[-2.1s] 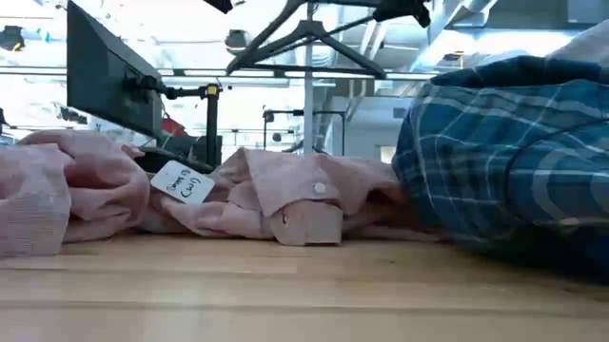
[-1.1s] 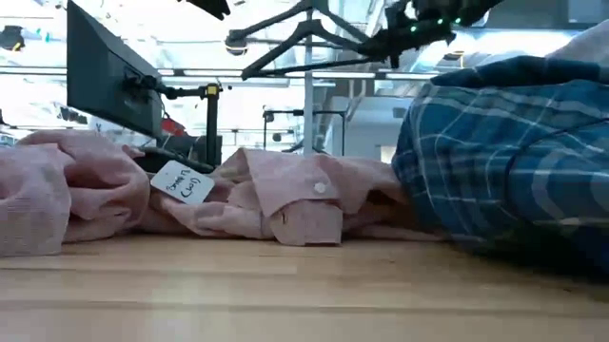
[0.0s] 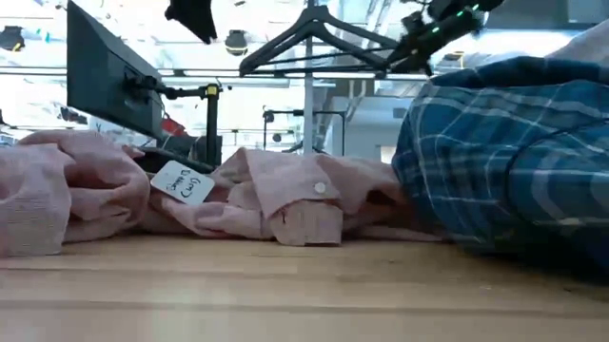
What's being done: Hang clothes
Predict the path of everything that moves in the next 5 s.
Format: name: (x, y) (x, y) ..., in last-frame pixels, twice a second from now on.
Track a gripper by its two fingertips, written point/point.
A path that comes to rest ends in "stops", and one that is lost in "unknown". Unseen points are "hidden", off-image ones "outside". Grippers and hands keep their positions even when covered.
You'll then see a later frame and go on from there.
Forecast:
black clothes hanger: hidden hidden hidden hidden hidden (195, 33) (257, 8) (309, 2) hidden (233, 5) (260, 24)
robot's left gripper: (210, 44)/(215, 40) (196, 99)/(200, 94) (151, 168)/(149, 165) (150, 201)/(146, 200) (149, 225)/(147, 225) (188, 108)/(187, 104) outside outside outside outside (222, 23)/(220, 6)
robot's right gripper: (382, 62)/(386, 70) (411, 48)/(415, 60) (408, 68)/(411, 82) (395, 86)/(399, 98) (395, 85)/(398, 98) (383, 60)/(386, 74) (372, 5)/(370, 22) outside/(355, 6) (352, 4)/(349, 16) outside/(359, 1) (381, 8)/(380, 11)

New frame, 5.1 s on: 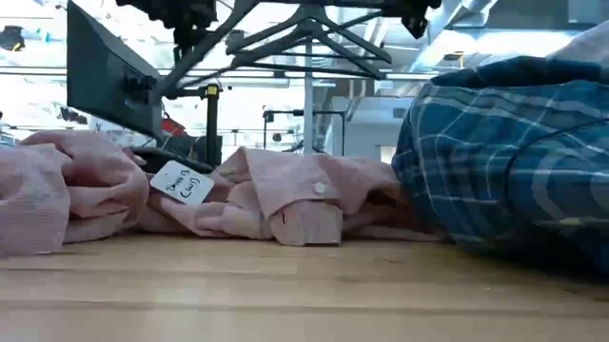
black clothes hanger: (266, 28) (306, 63) (323, 33) (327, 14) (323, 20) (317, 30) (312, 33) stops
robot's left gripper: (218, 36)/(217, 21) (196, 71)/(200, 64) (195, 64)/(199, 57) (195, 64)/(199, 57) (192, 66)/(195, 59) (191, 69)/(194, 62) (182, 128)/(187, 123) (192, 185)/(199, 184) (190, 220)/(197, 221) (169, 200)/(171, 201) (184, 95)/(186, 96)
robot's right gripper: (382, 10)/(382, 13) (388, 24)/(388, 26) outside outside outside (398, 43)/(406, 55) (400, 58)/(407, 71) (398, 80)/(405, 93) (396, 79)/(402, 92) (396, 78)/(402, 92) (383, 57)/(389, 76)

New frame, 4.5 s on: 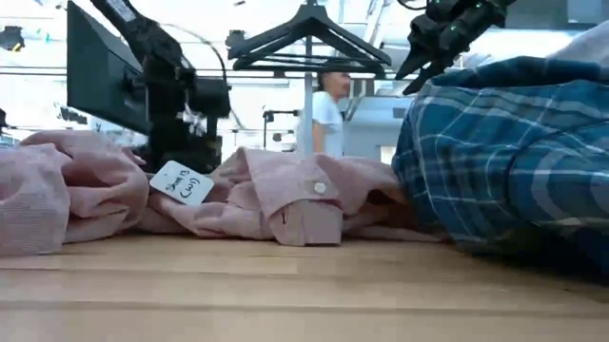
black clothes hanger: hidden hidden (242, 40) (246, 36) (252, 32) (258, 33) (286, 32) (308, 15) (315, 10) (317, 20) (317, 29)
robot's left gripper: (169, 200)/(171, 201) (184, 95)/(186, 96) (203, 46)/(205, 47) (213, 43)/(215, 43) (216, 39)/(219, 40) (217, 39)/(219, 40) (200, 29)/(209, 30) (191, 15)/(198, 15) (193, 22)/(200, 23) stops
robot's right gripper: (396, 78)/(402, 92) (383, 57)/(389, 76) (358, 16)/(361, 39) (346, 1)/(349, 25) outside/(343, 12) (342, 1)/(343, 5) (357, 7)/(358, 10) outside outside (387, 8)/(387, 10) (394, 17)/(400, 34)

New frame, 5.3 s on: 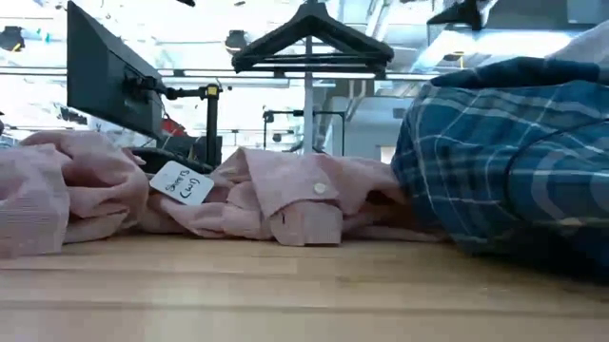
robot's left gripper: (197, 5)/outside outside outside outside outside (228, 29)/(226, 13) (178, 100)/(174, 87) (165, 90)/(157, 77) (165, 100)/(157, 94) stops
robot's right gripper: (421, 0)/(427, 22) outside outside (485, 36)/(484, 38) (479, 86)/(478, 88) (479, 93)/(478, 95) stops

